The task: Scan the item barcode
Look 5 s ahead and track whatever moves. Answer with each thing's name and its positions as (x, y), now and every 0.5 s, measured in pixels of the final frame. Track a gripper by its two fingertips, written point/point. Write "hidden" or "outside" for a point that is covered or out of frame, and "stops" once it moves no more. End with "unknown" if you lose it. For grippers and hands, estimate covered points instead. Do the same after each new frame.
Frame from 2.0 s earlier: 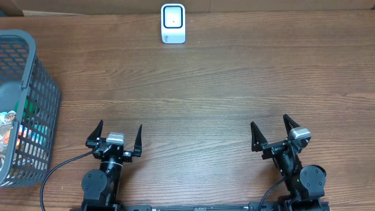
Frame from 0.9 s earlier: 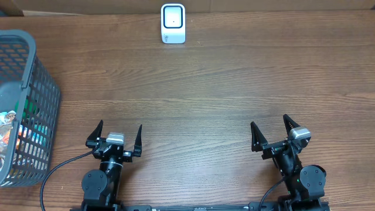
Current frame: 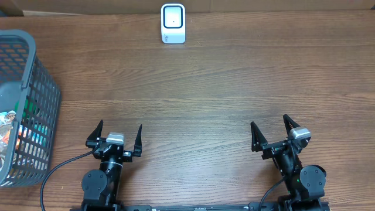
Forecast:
robot's left gripper: (105, 121)/(137, 126) (103, 121)/(135, 126) (102, 120)/(134, 127) (103, 121)/(135, 126) (91, 109)/(128, 114) (88, 69)/(128, 76) (45, 58)/(83, 44) outside outside (5, 155)/(20, 132) (11, 148)/(23, 131)

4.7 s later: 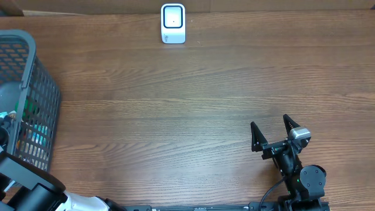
orange packet: (12, 138) hidden hidden (79, 34) (140, 45) (188, 52) (208, 64) (227, 82) (219, 94) stops
robot's left gripper: (5, 154)/(21, 131) (18, 140)/(20, 138) (5, 128)/(5, 128) outside (153, 45)/(153, 45) (182, 47)/(182, 47) (209, 60)/(209, 60) (221, 79)/(221, 79) (215, 82)/(228, 75) (154, 44)/(174, 33) outside

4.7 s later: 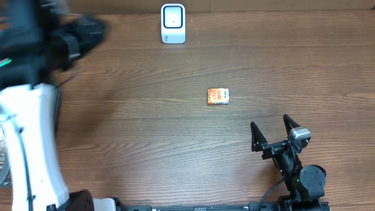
green-lidded jar: hidden hidden hidden (27, 110) (25, 103) (17, 67) (9, 32) (56, 37) (117, 53) (167, 67) (175, 77)
robot's left gripper: (82, 48)/(103, 29) outside outside/(17, 90) (15, 117)/(35, 99) (26, 109)/(37, 100) (14, 103)/(26, 92) outside (90, 8)/(107, 6) (161, 39)/(173, 45) (164, 59)/(174, 65) (176, 81)/(186, 87)

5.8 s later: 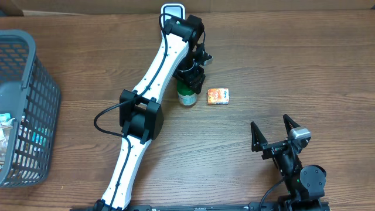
cream and brown snack bag: (8, 145) (8, 145) (8, 145) (8, 145) (8, 145) (8, 145) (8, 145) (8, 145) (8, 145) (8, 143) (15, 137)
robot's left gripper: (186, 82)/(197, 90) (187, 81)/(201, 91) (166, 43)/(192, 54) (19, 21)/(66, 5) outside outside outside outside/(12, 134) outside/(23, 136) (9, 144)/(16, 139) outside/(2, 125)

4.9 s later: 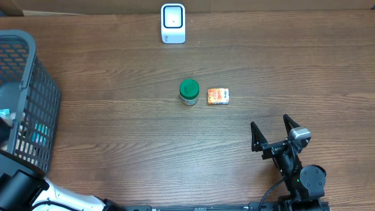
cream and brown snack bag: (7, 141) (46, 118) (85, 95) (121, 82) (140, 97) (155, 109) (156, 110) stops
robot's left gripper: (6, 140)/(13, 135) outside (54, 29)/(63, 29) (134, 73)/(139, 77) (150, 93)/(154, 97) (156, 85)/(170, 100) (127, 57)/(149, 61) (58, 36)/(83, 28) outside outside/(11, 122) (32, 139)/(45, 126)

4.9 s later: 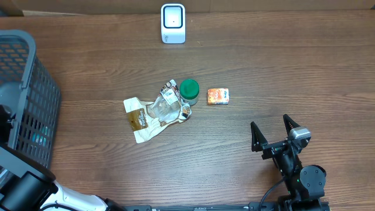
teal tissue pack: (39, 136) (41, 139) (44, 98) (47, 58) (134, 43) (205, 59) (228, 76) (246, 70) (249, 69) stops
robot's left gripper: (28, 140)/(41, 126) (42, 134)/(43, 133) (28, 126)/(28, 126) outside (137, 36)/(137, 36) (214, 54)/(214, 54) (225, 65)/(228, 73) (221, 62)/(224, 70) (128, 6)/(150, 15) outside outside/(1, 89)

